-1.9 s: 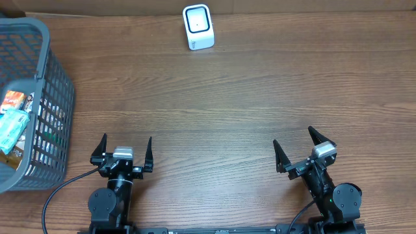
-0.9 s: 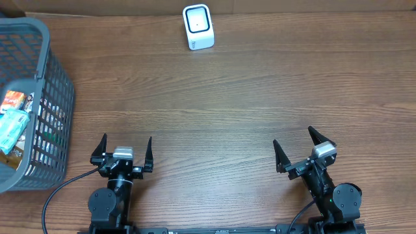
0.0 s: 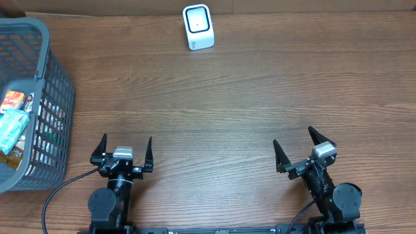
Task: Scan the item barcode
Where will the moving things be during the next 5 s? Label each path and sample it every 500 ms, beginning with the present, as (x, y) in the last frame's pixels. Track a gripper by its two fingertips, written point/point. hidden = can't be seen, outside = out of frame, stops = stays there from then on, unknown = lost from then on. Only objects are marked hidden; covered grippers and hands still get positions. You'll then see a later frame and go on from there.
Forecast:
robot's left gripper: (110, 135)/(146, 139) (110, 135)/(146, 139) (110, 135)/(146, 139) (107, 129)/(146, 135) (92, 96)/(139, 108) (93, 57)/(140, 68) outside/(29, 62) outside outside outside/(12, 108) (11, 129)/(27, 120)

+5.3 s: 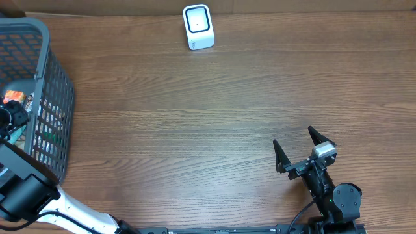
teal wipes packet: (11, 130) (11, 132) (11, 135) (11, 135) (11, 134) (8, 132) (4, 101) (53, 37) (148, 79) (198, 110) (207, 118)
robot's left gripper: (11, 129)/(27, 120) (21, 126)/(22, 126) outside outside/(23, 116) outside/(33, 125) (16, 133)/(16, 133) outside (75, 25)/(76, 25) (178, 76)/(178, 76) (197, 100)/(204, 102) (190, 83)/(220, 90)

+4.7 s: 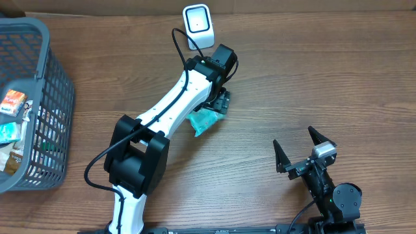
robot's left gripper: (191, 98)/(219, 106) (158, 54)/(194, 56) (18, 77)/(48, 51) outside outside/(19, 120) outside/(13, 131) outside/(9, 131) (0, 141)/(16, 134) (10, 135)/(10, 135) outside outside

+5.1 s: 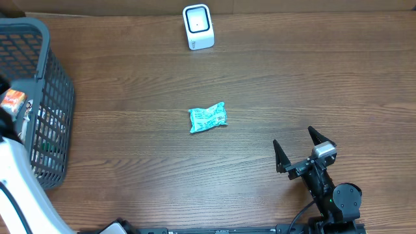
robot's left gripper: outside outside outside/(12, 116) (1, 127)/(21, 121) (12, 128)/(12, 128) outside outside outside/(9, 113) (8, 132)/(25, 121) (9, 134)/(22, 125) (7, 137)/(11, 134)

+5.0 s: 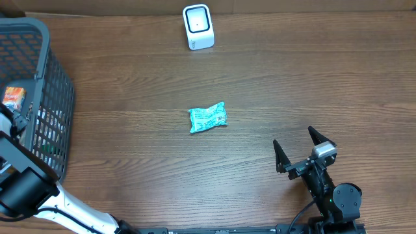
small teal tissue pack: hidden hidden hidden (53, 57) (162, 90) (181, 118) stops
robot's left gripper: (7, 137)/(11, 134) (13, 143)/(13, 143) outside (66, 66)/(67, 66) (166, 92)/(166, 92) (176, 119)/(202, 114) (158, 67)/(192, 61) (9, 62)/(37, 36) outside outside/(9, 86) outside/(18, 90)

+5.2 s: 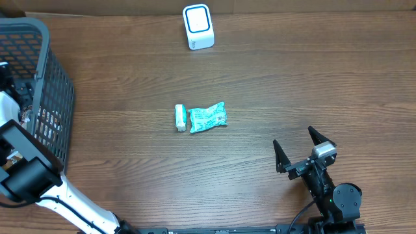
teal wipes packet: (208, 118) (208, 118) (208, 118) (208, 118) (208, 118) (209, 118) (213, 118) (218, 118) stops
small teal tissue pack: (181, 118) (181, 118) (181, 118) (181, 118) (181, 118) (182, 117) (188, 114) (194, 111) stops
small orange tissue pack: hidden hidden hidden hidden hidden (25, 45) (93, 77) (161, 109) (174, 116) stops
robot's left gripper: outside/(27, 95) (6, 100)/(29, 97) (9, 106)/(27, 103) (20, 109)/(20, 109) outside (58, 62)/(58, 62) (163, 105)/(163, 105) (172, 116)/(187, 113) (157, 58)/(191, 56) (32, 56)/(70, 35) outside

